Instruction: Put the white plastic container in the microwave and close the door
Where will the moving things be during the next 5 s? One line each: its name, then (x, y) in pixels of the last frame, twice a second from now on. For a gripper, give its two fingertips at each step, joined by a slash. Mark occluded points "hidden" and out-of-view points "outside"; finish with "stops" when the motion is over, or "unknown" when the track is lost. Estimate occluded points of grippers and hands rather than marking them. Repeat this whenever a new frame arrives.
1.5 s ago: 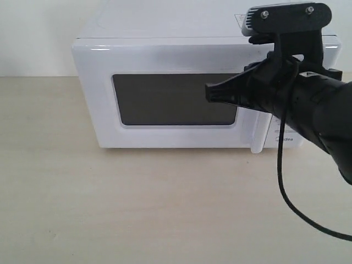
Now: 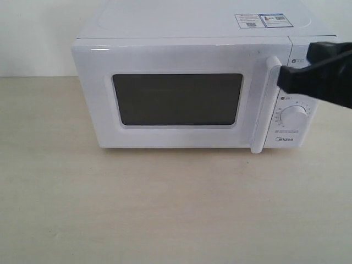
robot's right gripper: (315, 46)/(315, 46) outside outside outside outside outside outside stops

